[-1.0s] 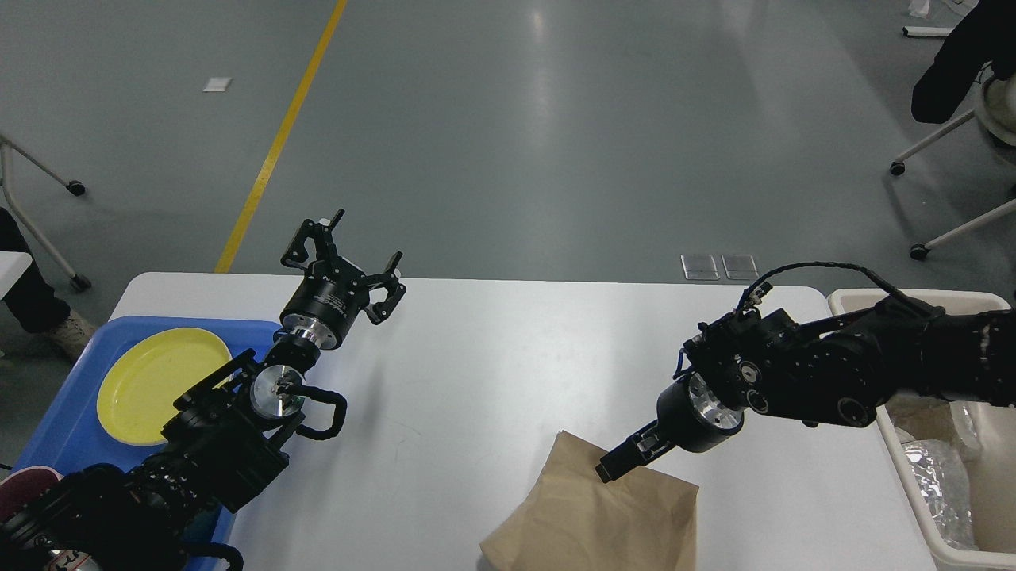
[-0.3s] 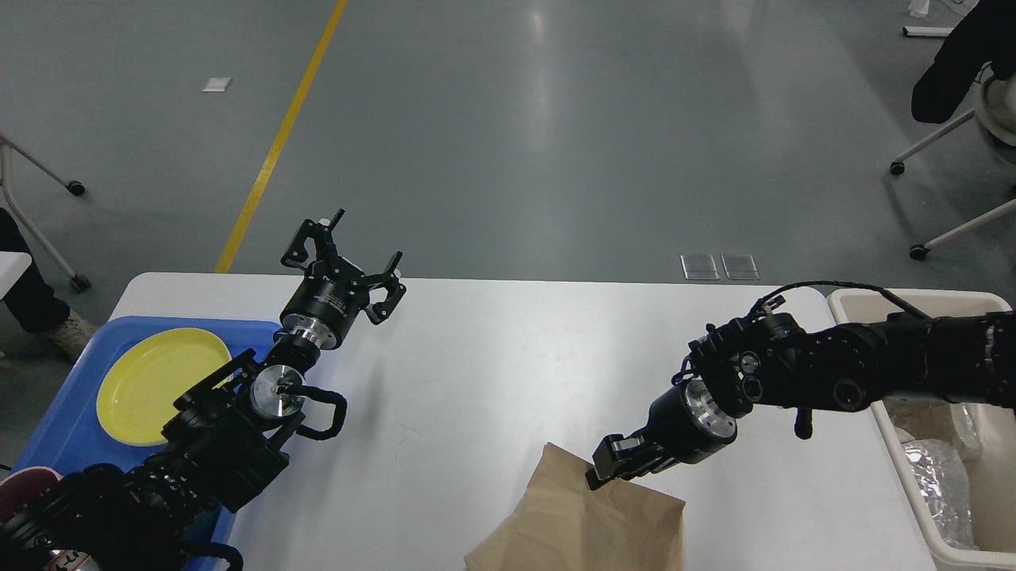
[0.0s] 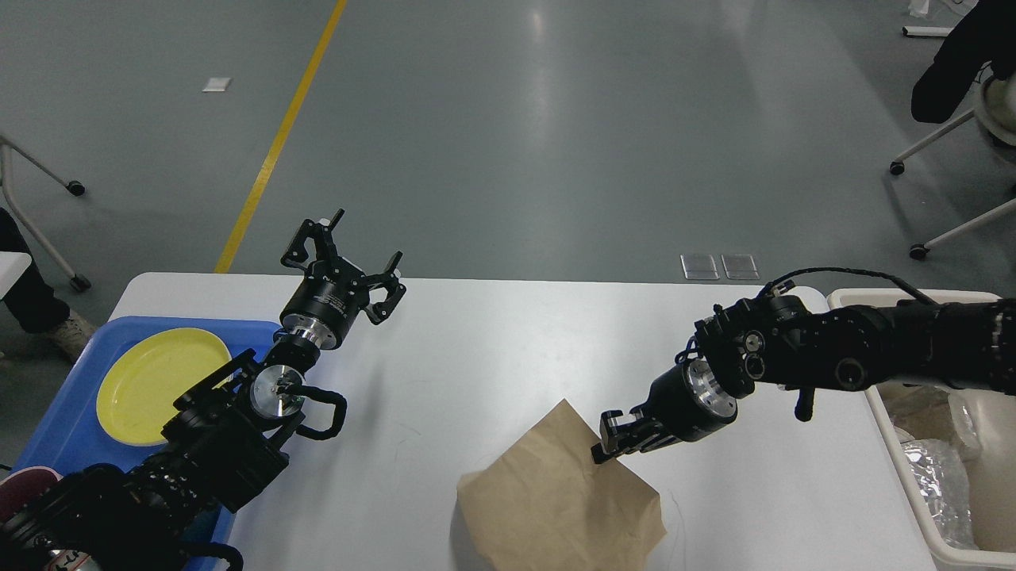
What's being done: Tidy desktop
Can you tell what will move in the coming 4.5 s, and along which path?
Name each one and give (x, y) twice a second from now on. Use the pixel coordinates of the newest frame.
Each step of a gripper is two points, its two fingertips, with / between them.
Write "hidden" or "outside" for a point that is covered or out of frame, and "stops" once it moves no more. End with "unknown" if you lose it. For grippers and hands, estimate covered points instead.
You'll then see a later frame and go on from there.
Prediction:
brown paper bag: (560, 506) (631, 405) (750, 162) (881, 25) (992, 147) (1014, 313) (968, 449) (933, 439) (928, 449) (930, 457)
robot's right gripper: (595, 454)/(595, 454) (648, 362)/(648, 362) (803, 60)/(803, 60) outside outside outside (1009, 418)/(1009, 418) (914, 398)/(985, 417) (897, 349)/(964, 369) (590, 118)/(612, 169)

